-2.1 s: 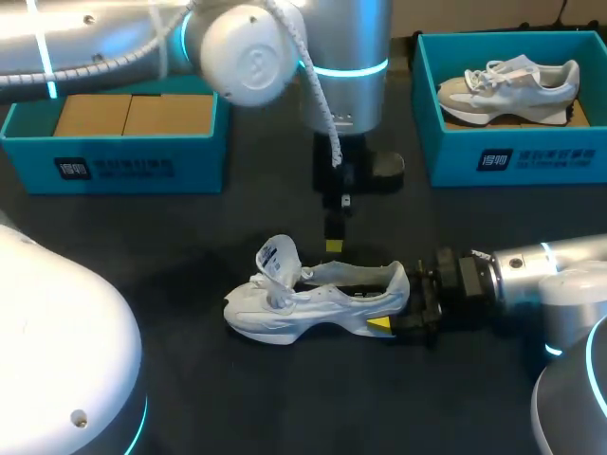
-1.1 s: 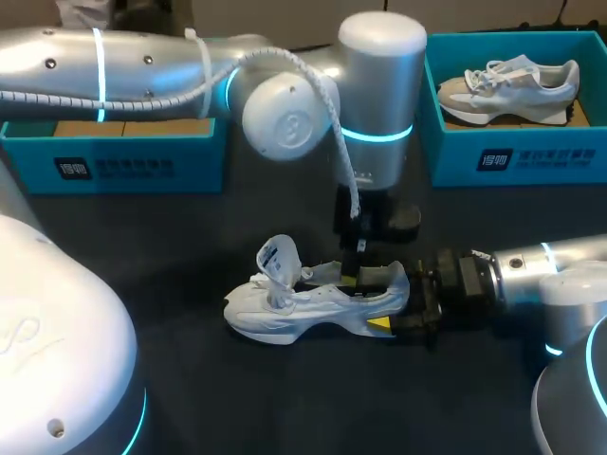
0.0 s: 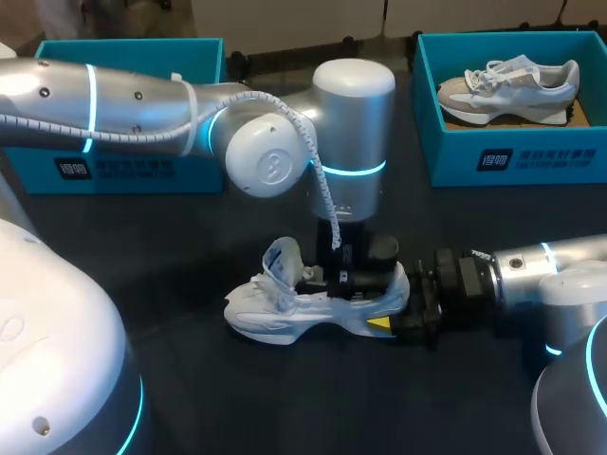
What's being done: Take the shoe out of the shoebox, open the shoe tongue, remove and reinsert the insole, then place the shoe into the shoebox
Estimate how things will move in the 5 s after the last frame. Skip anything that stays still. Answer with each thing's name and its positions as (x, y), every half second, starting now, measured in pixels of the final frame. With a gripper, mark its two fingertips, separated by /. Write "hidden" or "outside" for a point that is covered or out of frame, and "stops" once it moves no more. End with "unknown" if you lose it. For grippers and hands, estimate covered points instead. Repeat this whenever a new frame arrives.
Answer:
blue insole: (319, 302) (319, 302) (319, 302) (319, 302) (320, 300) (322, 293) stops
robot's left gripper: (332, 315)/(332, 316) (333, 310)/(332, 318) (328, 304)/(328, 306) (331, 299)/(331, 301) (332, 288)/(332, 289) (328, 277)/(328, 278) (323, 273)/(323, 274) (332, 257)/(329, 284) (339, 259)/(337, 278) (354, 271)/(354, 272) (362, 268)/(362, 269)

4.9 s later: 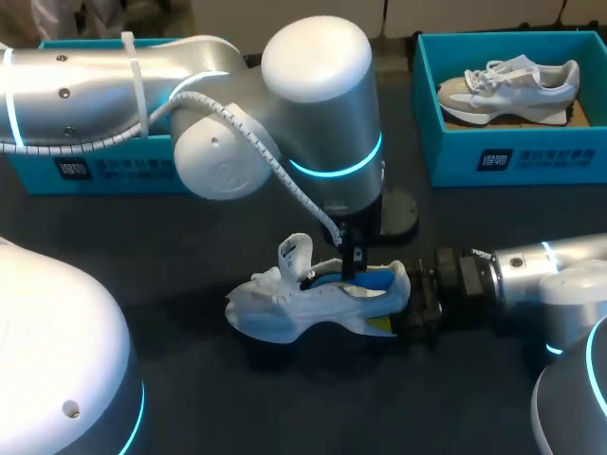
robot's left gripper: (360, 268)/(360, 269) (362, 261)/(362, 263) (359, 263)/(359, 280) (358, 265)/(359, 285) (361, 264)/(361, 288) (362, 261)/(363, 296) (361, 259)/(363, 295) (363, 265)/(365, 289) (363, 276)/(363, 282) (363, 275)/(363, 278) (362, 269)/(362, 273)

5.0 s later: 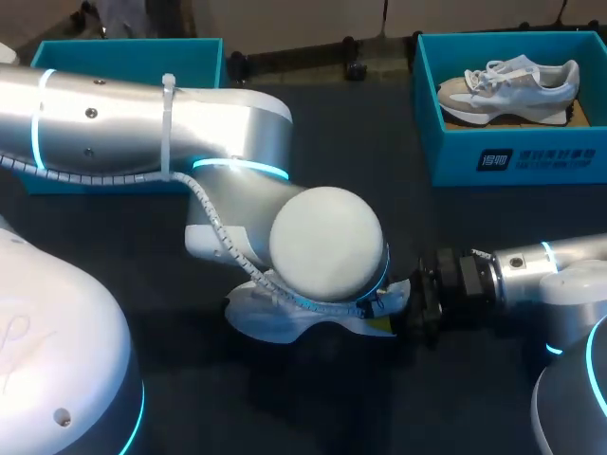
blue insole: hidden hidden hidden (389, 260) (398, 243) (412, 214) (429, 190) (434, 166) (418, 145) (395, 139) (372, 134)
robot's left gripper: (362, 269)/(362, 273) (367, 257)/(368, 260) (397, 249)/(398, 252) (428, 232)/(430, 235) (466, 199)/(468, 202) (469, 165)/(470, 168) (463, 151)/(465, 154) (467, 110)/(468, 112) (447, 88)/(447, 91) (449, 65)/(449, 68) (396, 44)/(396, 47)

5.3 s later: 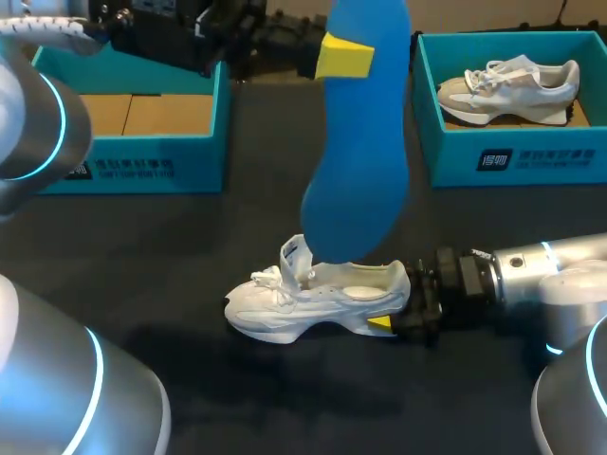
blue insole: (358, 131) (343, 136) stops
robot's left gripper: (372, 58)/(372, 61) (356, 65)/(355, 68) stops
robot's right gripper: (368, 321)/(365, 285) (368, 321)/(365, 284) (382, 324)/(378, 280) (402, 310)/(398, 265) (415, 308)/(409, 261) (417, 306)/(408, 260) (409, 309)/(401, 261) (397, 307)/(390, 260) (389, 306)/(382, 258) (368, 279)/(360, 232) (356, 293)/(351, 249)

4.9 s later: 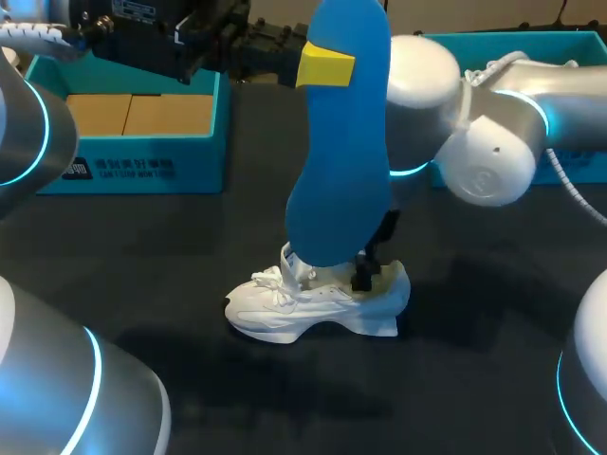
white sneaker: (314, 300) (314, 300) (315, 301) (317, 300) (323, 291) (329, 288) (343, 285) (356, 282) (355, 284) (350, 291) (349, 297)
robot's right gripper: (356, 289)/(350, 244) (350, 303)/(346, 262) (350, 290)/(349, 281) (351, 285)/(351, 284) (364, 285)/(364, 283) (367, 286)/(368, 284) (377, 290)/(378, 289) (384, 296)/(386, 295) (375, 305)/(377, 305) (368, 314)/(370, 314) (369, 324)/(371, 324)

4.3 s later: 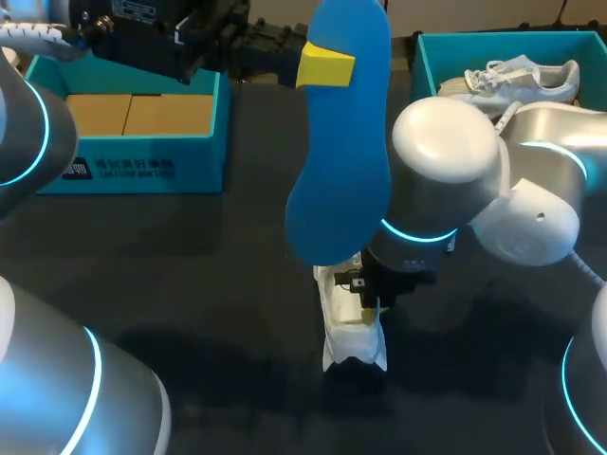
white sneaker: (350, 288) (349, 295) (348, 301) stops
blue insole: (340, 136) (340, 136) (340, 136) (340, 136) (340, 136) (340, 136) (340, 136) (340, 136) (340, 134) (334, 129) (315, 130)
robot's left gripper: (354, 67)/(353, 70) (353, 67)/(353, 70) (353, 67)/(353, 70) (353, 67)/(353, 70) (354, 67)/(353, 70) (353, 67)/(353, 70) (353, 67)/(353, 70) (353, 67)/(353, 70) (353, 67)/(353, 70) (337, 45)/(337, 45) (306, 55)/(305, 54)
robot's right gripper: (371, 310)/(372, 310) (369, 321)/(371, 321) (358, 320)/(376, 320) (343, 299)/(393, 301) (366, 287)/(414, 293) (385, 240)/(420, 264) (406, 222)/(427, 256) (414, 217)/(430, 254) (419, 187)/(429, 228) stops

